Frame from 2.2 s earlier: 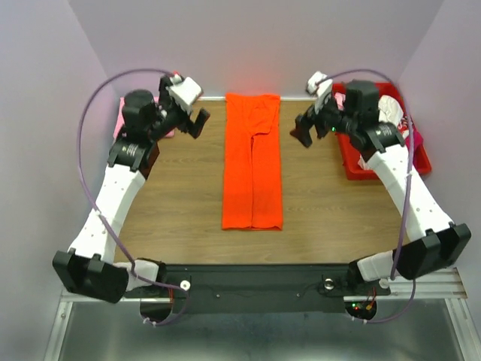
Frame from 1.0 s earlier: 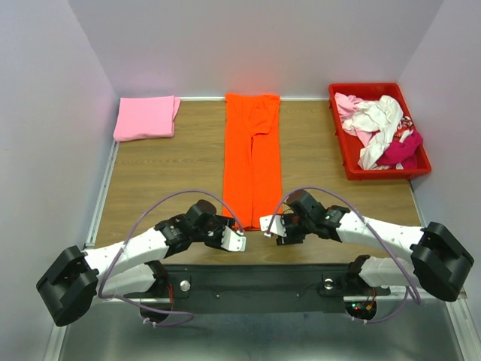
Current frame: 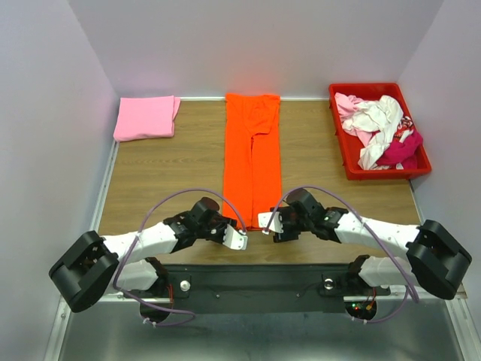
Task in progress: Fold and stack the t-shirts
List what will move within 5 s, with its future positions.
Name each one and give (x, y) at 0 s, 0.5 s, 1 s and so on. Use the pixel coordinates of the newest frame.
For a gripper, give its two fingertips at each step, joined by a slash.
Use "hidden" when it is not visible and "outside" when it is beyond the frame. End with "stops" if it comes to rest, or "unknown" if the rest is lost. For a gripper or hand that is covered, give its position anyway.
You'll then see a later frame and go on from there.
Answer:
robot's left gripper: (230, 222)/(228, 231) (232, 226)/(232, 226) (234, 226)/(234, 226) (235, 236)/(235, 236) (236, 210)/(236, 210) (236, 176)/(236, 176) (236, 158)/(236, 158) (232, 143)/(230, 158) (227, 166)/(228, 180) (231, 193)/(230, 207) (232, 192)/(231, 201)
robot's right gripper: (277, 233)/(275, 218) (271, 228)/(271, 226) (275, 225)/(275, 225) (276, 229)/(276, 229) (277, 202)/(277, 202) (274, 176)/(274, 176) (272, 159)/(272, 159) (271, 161)/(272, 150) (276, 178)/(276, 170) (278, 206)/(278, 200) (277, 201)/(276, 194)

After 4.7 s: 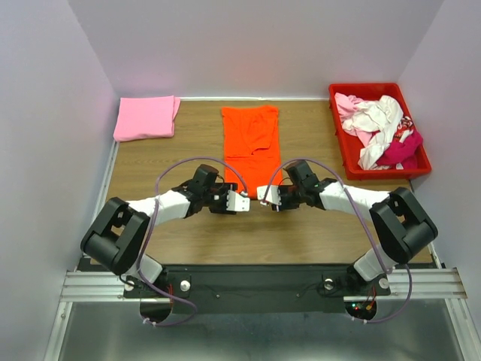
orange t-shirt: (253, 153) (253, 153) (253, 153) (252, 154) (252, 165) (263, 213) (264, 216) (265, 207) (266, 201) (260, 222) (257, 233)
robot's left gripper: (231, 191)/(230, 205) (232, 194)/(232, 198) (232, 195)/(232, 197) (232, 196)/(232, 196) (233, 202)/(233, 202) (230, 245)/(230, 245) (235, 221)/(235, 221) (241, 183)/(241, 183) (246, 177)/(246, 177) (235, 204)/(235, 204) (237, 197)/(236, 205)
robot's right gripper: (278, 204)/(277, 198) (277, 203)/(276, 194) (274, 199)/(273, 194) (275, 195)/(275, 195) (279, 198)/(279, 198) (281, 242)/(281, 242) (285, 232)/(285, 232) (290, 197)/(290, 197) (291, 186)/(291, 186) (281, 205)/(281, 205) (274, 197)/(275, 187)

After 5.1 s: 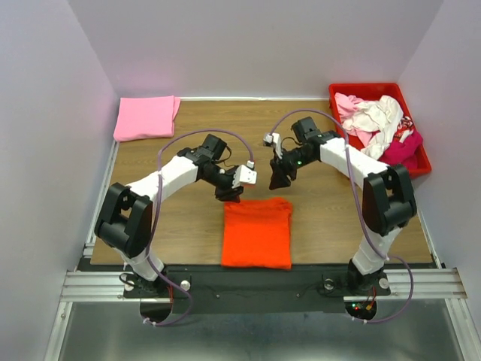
orange t-shirt: (257, 233) (257, 233) (257, 233) (257, 233) (257, 232) (257, 226) (256, 215) (259, 207) stops
robot's left gripper: (242, 194)/(241, 202) (260, 205)/(258, 213) (261, 209)/(259, 218) (259, 215)/(259, 215) (260, 208)/(260, 208) (259, 196)/(259, 196) (260, 197)/(260, 197) (261, 190)/(261, 190) (261, 169)/(260, 178) (243, 152)/(247, 160) (242, 181)/(245, 182)
robot's right gripper: (269, 188)/(270, 182) (258, 193)/(260, 192) (256, 202)/(257, 202) (256, 206)/(257, 206) (256, 213)/(257, 214) (256, 214)/(257, 214) (253, 195)/(256, 194) (261, 169)/(268, 168) (264, 160)/(272, 159) (279, 164)/(284, 164) (273, 185)/(277, 187)

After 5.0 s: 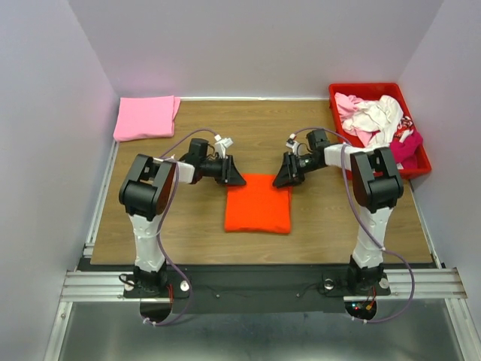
orange t-shirt: (258, 204) (256, 190) (256, 189) (256, 187) (256, 186) (257, 181) (258, 181) (259, 181) (258, 181) (255, 182) (251, 183)
robot's left gripper: (242, 181)/(245, 182) (233, 166)/(236, 166) (241, 196)/(244, 195) (242, 192)/(244, 193) (242, 212)/(244, 212) (219, 189)/(223, 192) (173, 162)/(186, 165) (169, 169)/(183, 169) (173, 173)/(185, 171) (195, 186)/(205, 179) (217, 184)/(226, 174)
robot's right gripper: (273, 185)/(277, 186) (273, 166)/(276, 168) (264, 202)/(266, 204) (264, 188)/(266, 189) (269, 211)/(271, 213) (269, 194)/(273, 195) (225, 202)/(231, 193) (230, 209)/(235, 200) (232, 204)/(232, 204) (227, 192)/(227, 192) (223, 191)/(223, 191)

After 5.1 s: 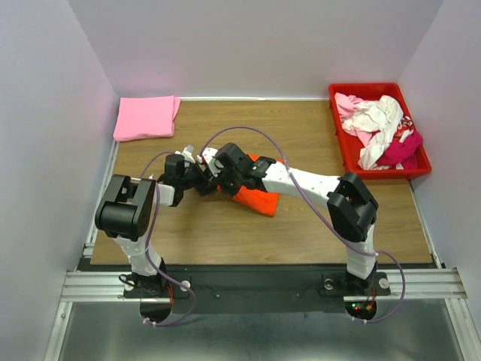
orange t-shirt: (250, 183) (247, 183) (243, 183) (217, 137) (191, 115) (171, 109) (171, 104) (168, 101) (158, 104) (157, 112) (154, 112)
robot's left gripper: (219, 184)/(229, 174) (225, 177)/(231, 171) (227, 171)/(227, 171) (214, 125)/(214, 125) (182, 93)/(182, 93) (167, 90)/(167, 90) (167, 87)/(167, 87) (164, 80)/(164, 80) (149, 83)/(149, 83) (145, 95)/(145, 95) (139, 94)/(139, 94)
robot's right gripper: (222, 190)/(222, 190) (218, 189)/(218, 189) (219, 189)/(220, 187) (247, 169)/(265, 156) (258, 168)/(276, 155) (257, 169)/(276, 156) (257, 169)/(275, 156) (257, 170)/(275, 156) (257, 171)/(275, 158) (257, 175)/(275, 162) (257, 177)/(274, 164)

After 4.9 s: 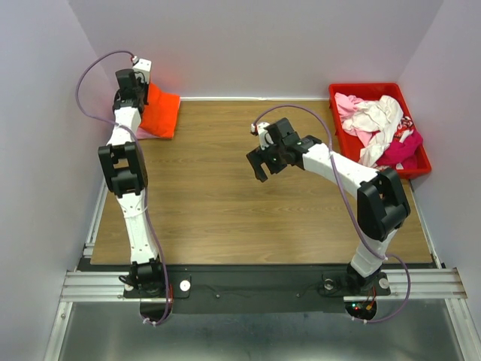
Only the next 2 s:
robot's left gripper: (139, 94)/(139, 94) (120, 91)/(134, 95) (100, 69)/(121, 75) (113, 77)/(141, 84) (159, 151)/(183, 161)
robot's right gripper: (257, 177)/(274, 164) (256, 178)/(274, 165) (260, 170)/(278, 156) (285, 161)/(305, 152) (308, 183)/(329, 180)

